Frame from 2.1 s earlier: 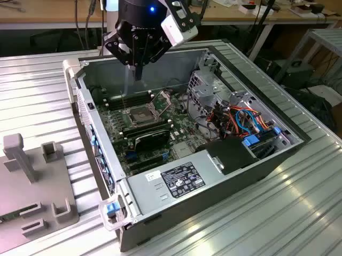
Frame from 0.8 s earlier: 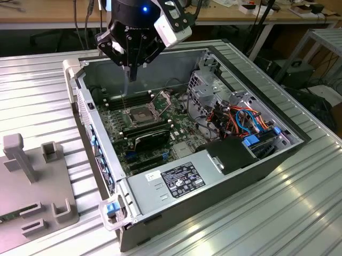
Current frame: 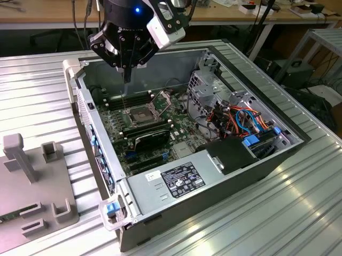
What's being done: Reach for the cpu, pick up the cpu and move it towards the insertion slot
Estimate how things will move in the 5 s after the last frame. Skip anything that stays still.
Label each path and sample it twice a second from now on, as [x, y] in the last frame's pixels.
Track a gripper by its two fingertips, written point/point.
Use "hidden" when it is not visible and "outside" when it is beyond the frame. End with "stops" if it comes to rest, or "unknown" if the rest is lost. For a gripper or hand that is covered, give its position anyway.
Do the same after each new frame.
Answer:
gripper: [126, 80]/[126, 80] [123, 80]/[123, 81] [121, 81]/[120, 81] [117, 82]/[117, 82] [111, 84]/[111, 84] [105, 85]/[105, 85] [101, 86]/[101, 86] [98, 87]/[97, 87] [94, 88]/[94, 88] [90, 90]/[89, 90] [86, 91]/[85, 91]

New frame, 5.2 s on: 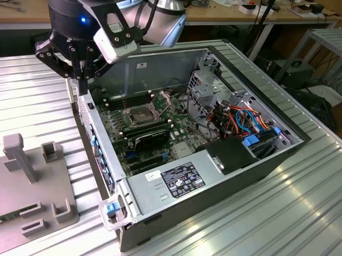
gripper: [84, 91]/[84, 91] [80, 92]/[80, 92] [77, 93]/[76, 93] [73, 94]/[72, 94] [69, 95]/[69, 95] [66, 96]/[66, 96] [63, 97]/[63, 97] [59, 98]/[59, 98] [52, 101]/[51, 101] [49, 102]/[48, 102] [46, 103]/[45, 103]

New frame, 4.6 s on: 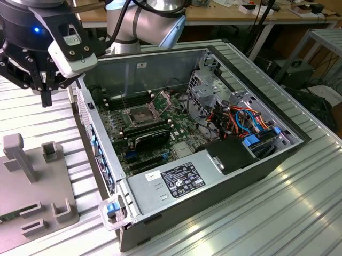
gripper: [48, 103]/[48, 103] [45, 103]/[45, 103] [43, 104]/[42, 104] [39, 106]/[39, 106] [33, 109]/[33, 109] [27, 112]/[26, 112] [23, 113]/[22, 113] [14, 115]/[14, 115] [10, 117]/[10, 117] [1, 122]/[0, 122] outside

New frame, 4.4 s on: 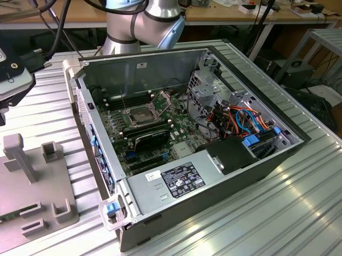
gripper: [2, 122]/[2, 122] outside outside outside outside outside outside outside outside outside outside

